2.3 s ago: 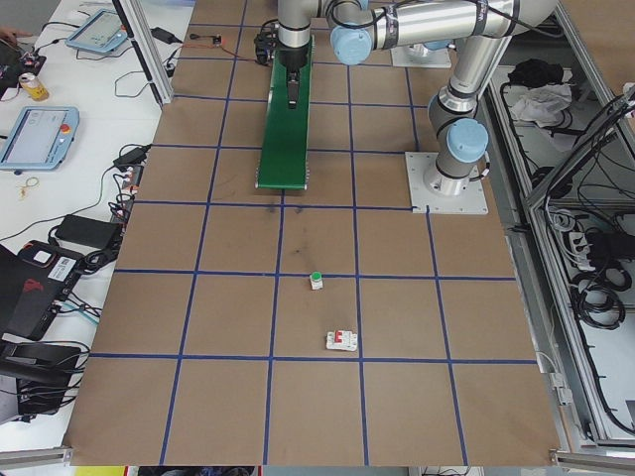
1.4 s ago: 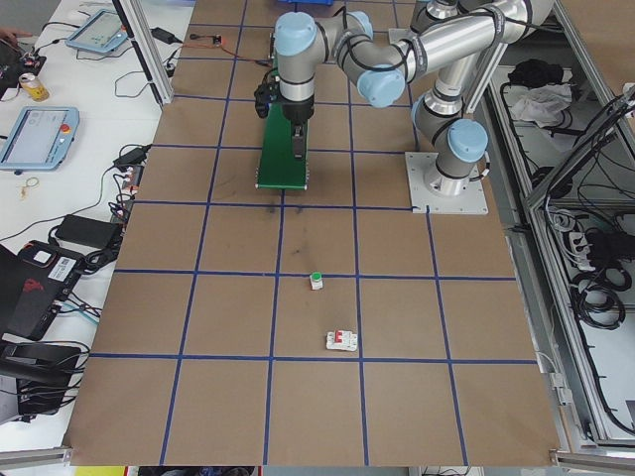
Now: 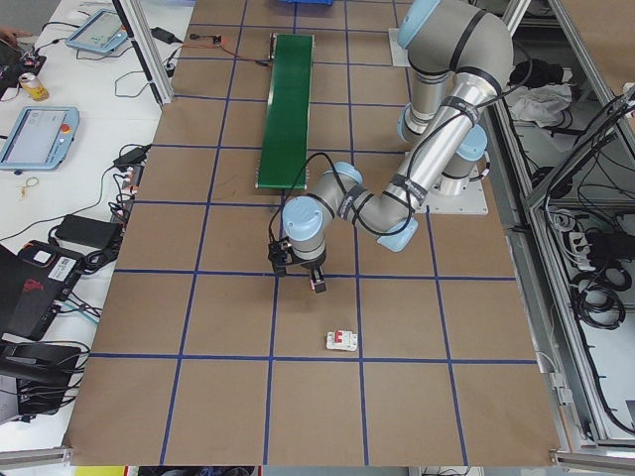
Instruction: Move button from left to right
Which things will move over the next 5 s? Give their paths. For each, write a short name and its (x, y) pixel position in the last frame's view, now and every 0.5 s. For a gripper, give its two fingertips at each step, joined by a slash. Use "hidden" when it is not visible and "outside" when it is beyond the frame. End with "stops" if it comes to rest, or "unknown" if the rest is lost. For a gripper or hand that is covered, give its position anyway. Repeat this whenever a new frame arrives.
white push button with green cap: (316, 281) (316, 281) (316, 281) (316, 276) (308, 247) (280, 183) (276, 171) (278, 170) (279, 167) (280, 156) (282, 145)
black robot gripper: (320, 292)/(316, 279) (320, 293)/(316, 280) (320, 294)/(316, 282) (320, 289)/(317, 279) (313, 257)/(310, 249) (282, 194)/(282, 185) (278, 181)/(278, 172) (279, 180)/(279, 170) (281, 176)/(280, 166) (284, 148)/(283, 138) (286, 132)/(285, 122)

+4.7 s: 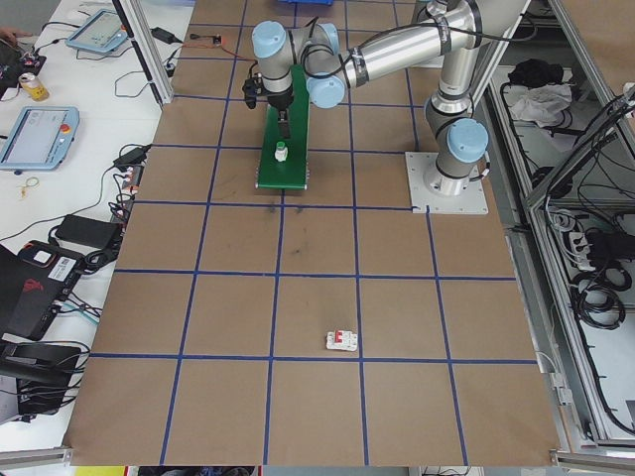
white push button with green cap: (281, 152) (282, 140) (283, 130) (284, 120) (285, 111) hidden hidden hidden hidden hidden hidden
black robot gripper: (285, 138)/(284, 128) (287, 128)/(286, 119) (288, 124)/(287, 114) stops

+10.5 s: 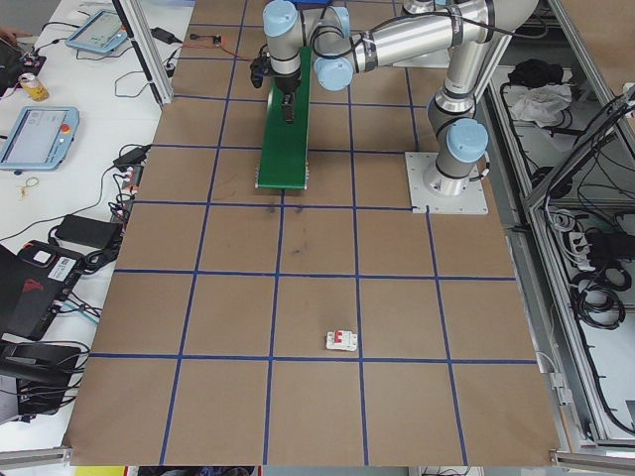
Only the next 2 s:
black robot gripper: (290, 122)/(289, 112) (290, 121)/(289, 111) (290, 119)/(290, 109) (295, 112)/(295, 102) (300, 106)/(300, 96)

